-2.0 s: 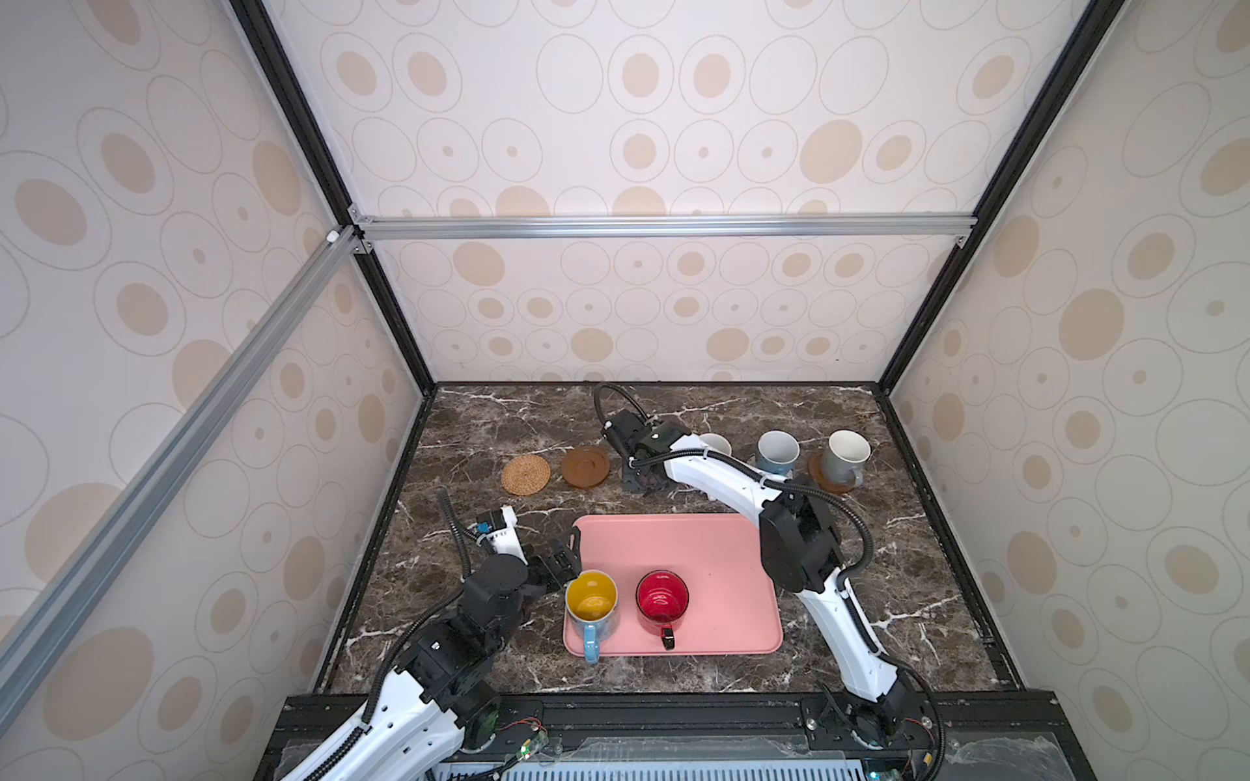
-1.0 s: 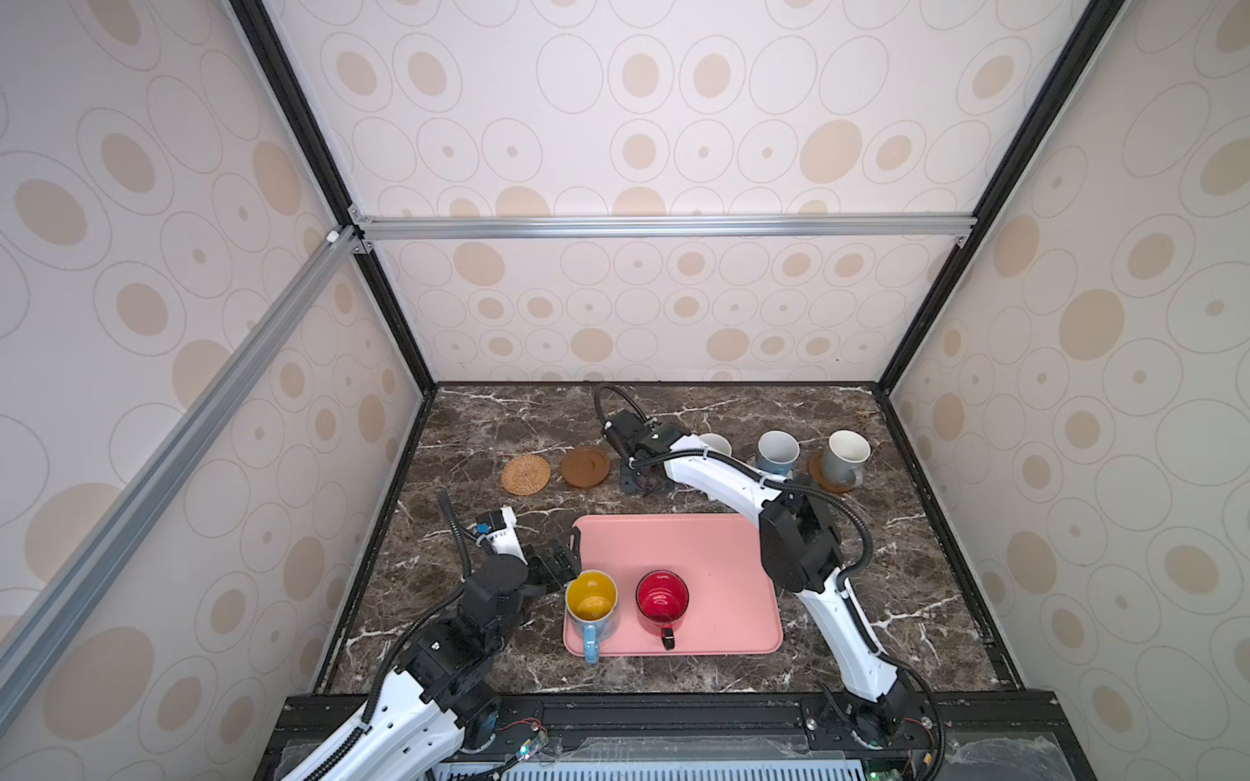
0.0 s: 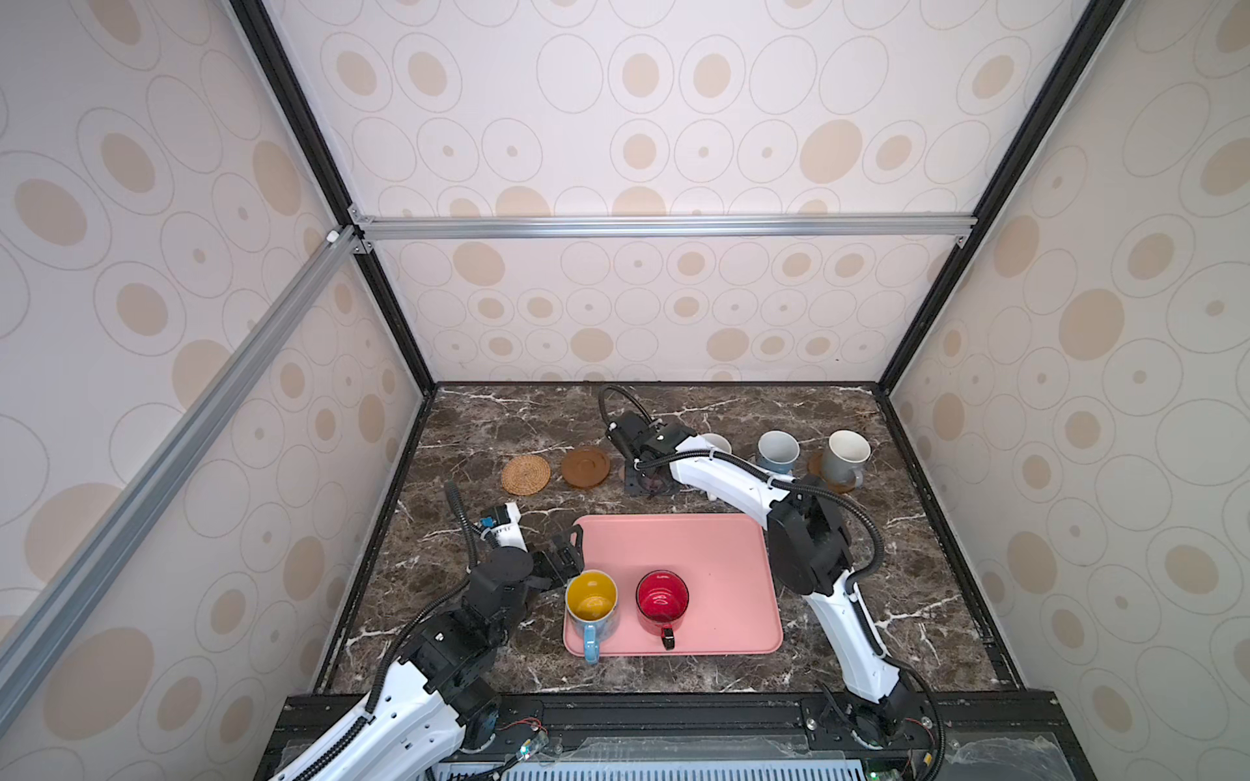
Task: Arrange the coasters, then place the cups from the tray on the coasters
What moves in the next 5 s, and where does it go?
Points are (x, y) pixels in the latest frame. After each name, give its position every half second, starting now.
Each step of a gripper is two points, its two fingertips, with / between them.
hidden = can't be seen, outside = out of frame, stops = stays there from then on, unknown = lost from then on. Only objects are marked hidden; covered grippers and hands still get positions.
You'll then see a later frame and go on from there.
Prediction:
left gripper: (551, 529)/(580, 525) (564, 515)/(590, 517) (602, 501)/(616, 519) (641, 543)/(653, 565) (666, 604)/(683, 618) (665, 635)/(690, 644) (664, 651)/(695, 657) (661, 646)/(693, 652) (656, 635)/(689, 643) (655, 628)/(684, 634) (661, 625)/(677, 629)
right gripper: (633, 486)/(664, 486) (643, 482)/(674, 482) (697, 502)/(727, 501) (750, 528)/(780, 525) (780, 545)/(810, 541) (785, 554)/(814, 550) (787, 559)/(817, 555) (789, 563)/(819, 559) (792, 567)/(821, 563) stops

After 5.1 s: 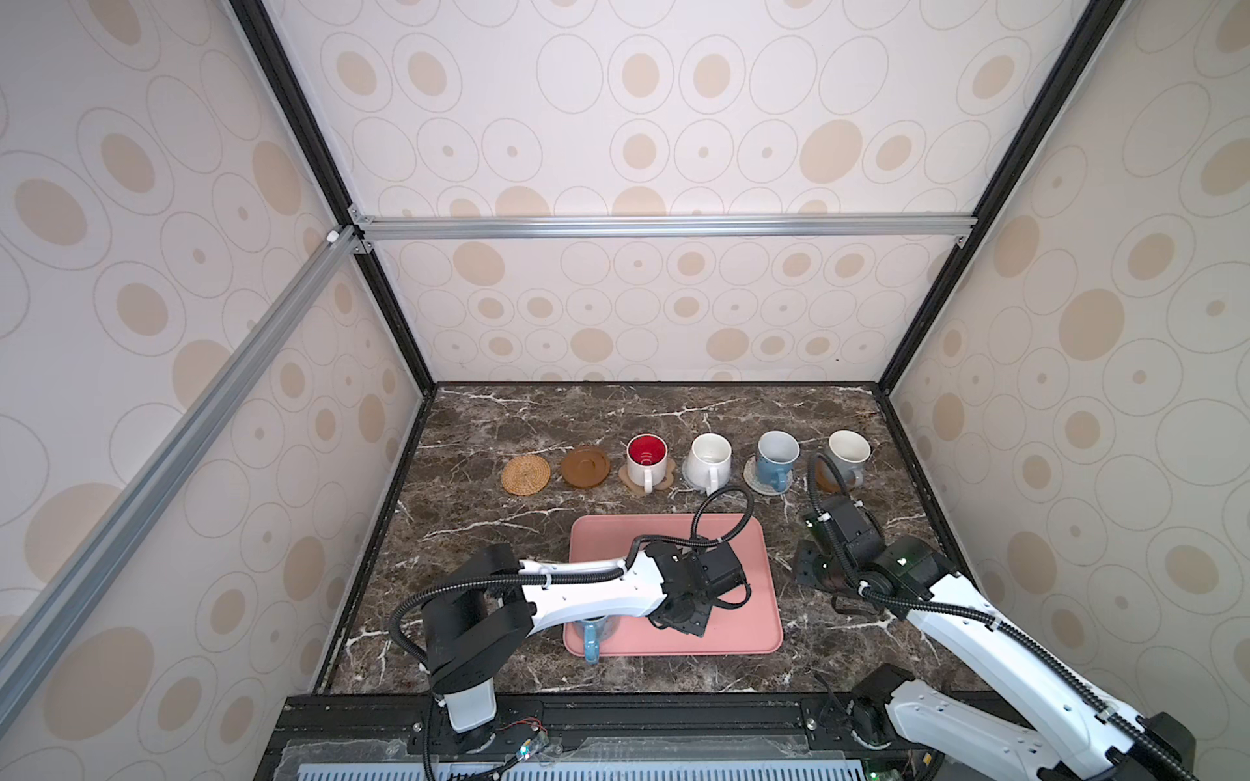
red mug with black handle: hidden hidden hidden hidden (627, 511) (601, 486) (579, 466) (575, 462) stops
left gripper: (662, 625)/(676, 629) (660, 617)/(674, 621) (659, 609)/(672, 613) (645, 582)/(659, 586) (625, 547)/(638, 551) (596, 525)/(609, 528) (572, 507)/(583, 509) (567, 498)/(579, 500) (568, 486)/(579, 488) (569, 476)/(580, 478) (569, 475)/(581, 477)
right gripper: (799, 574)/(828, 570) (800, 575)/(829, 571) (801, 576)/(830, 572) (802, 577)/(832, 573) (805, 578)/(834, 574) (808, 579)/(838, 575) (811, 580)/(840, 576) (814, 583)/(843, 579) stops

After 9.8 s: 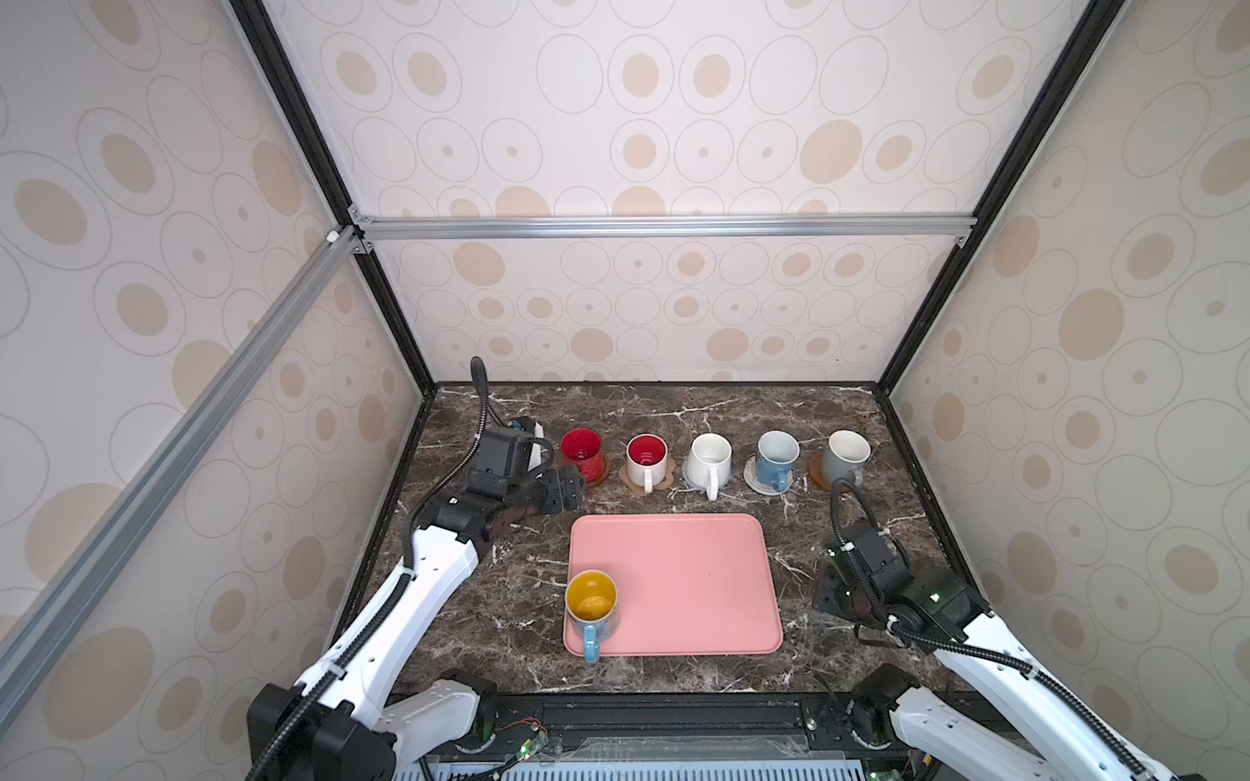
left gripper: (559, 482)/(578, 498) (560, 502)/(580, 519) (582, 547)/(596, 568) (590, 605)/(613, 621) (578, 635)/(607, 642) (573, 646)/(604, 652) (572, 648)/(603, 654) (572, 650)/(603, 655) (573, 651)/(602, 656) (578, 652)/(599, 655) (584, 650)/(596, 652)
right gripper: (818, 599)/(848, 596) (795, 588)/(824, 584) (777, 578)/(807, 574) stops

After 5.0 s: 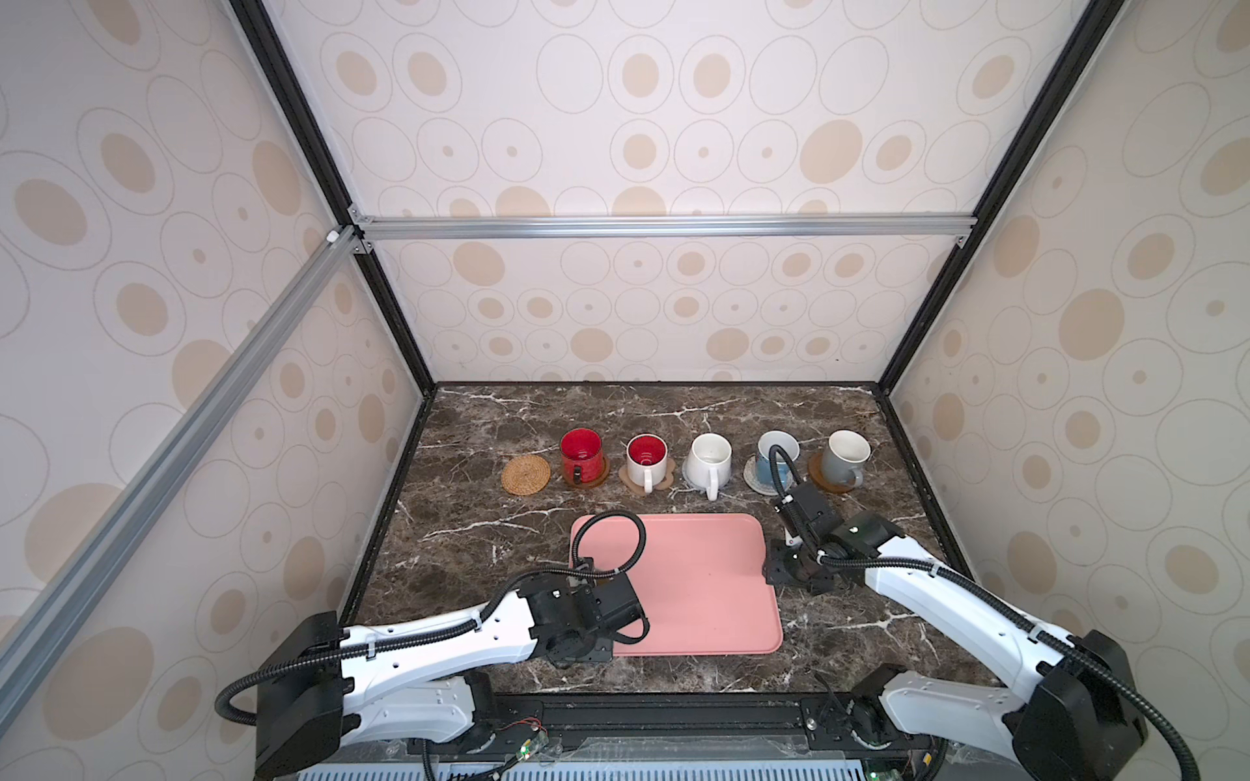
blue mug with yellow interior: hidden hidden (588, 586) (585, 577) (578, 555) (562, 527) (541, 501) (528, 481) (520, 465) (513, 452) (512, 448)
left gripper: (584, 650)/(596, 652) (584, 646)/(596, 648) (582, 637)/(594, 638) (581, 628)/(592, 630) (575, 606)/(587, 608) (562, 578)/(574, 580) (544, 551)/(557, 553) (531, 528)/(544, 530) (520, 507)/(533, 508) (511, 489)/(523, 489) (508, 482)/(520, 482)
right gripper: (768, 576)/(797, 572) (769, 576)/(799, 572) (769, 576)/(799, 572) (771, 577)/(800, 573) (773, 579)/(802, 575) (775, 581)/(804, 577) (777, 583)/(806, 579) (783, 584)/(812, 580) (792, 585)/(821, 581) (800, 586)/(829, 582) (805, 586)/(834, 582)

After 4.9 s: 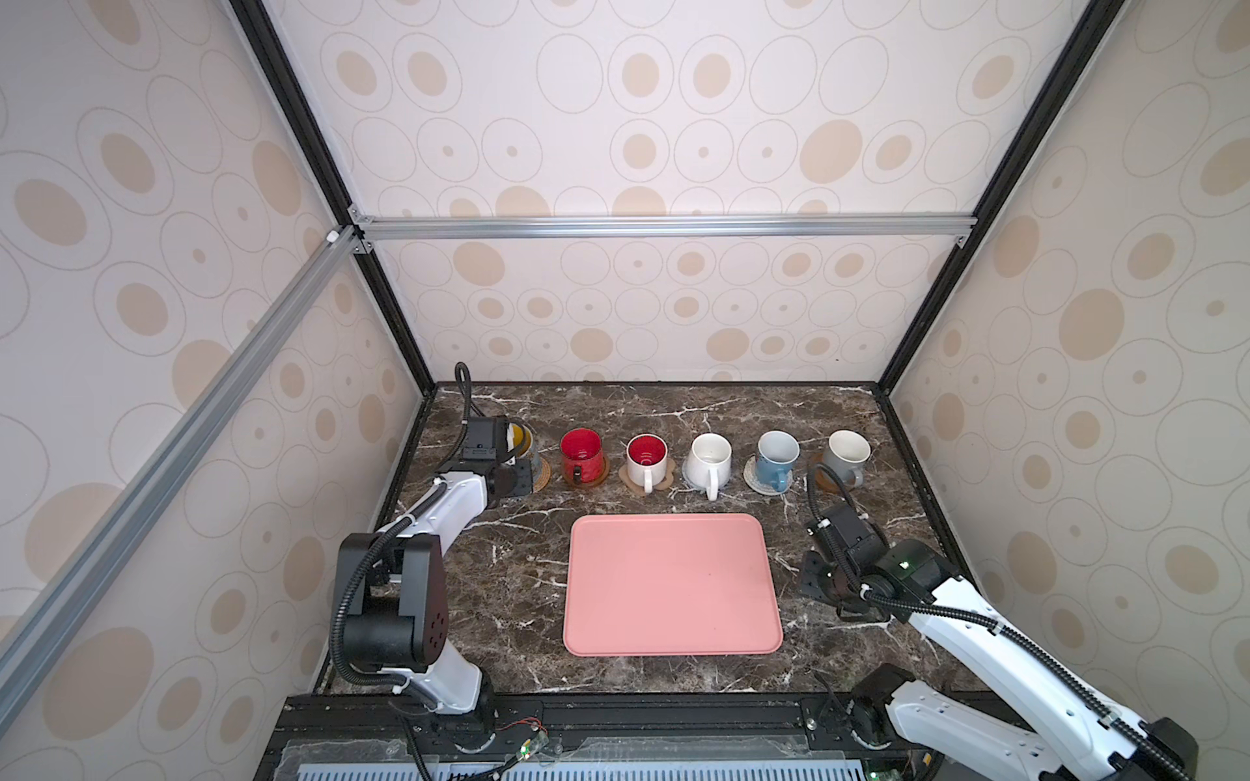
left gripper: (508, 482)/(519, 482) (510, 482)/(521, 482) (510, 482)/(521, 482) (510, 482)/(523, 482) (504, 481)/(525, 481) (497, 481)/(525, 481) (493, 485)/(522, 484) (481, 503)/(515, 503) (469, 519)/(504, 517) stops
right gripper: (805, 586)/(834, 582) (807, 588)/(836, 584) (808, 590)/(837, 586) (810, 594)/(840, 590) (814, 595)/(844, 591) (816, 594)/(845, 590) (815, 587)/(844, 582) (808, 561)/(839, 552) (804, 539)/(841, 531) (812, 520)/(851, 517) (816, 506)/(855, 506)

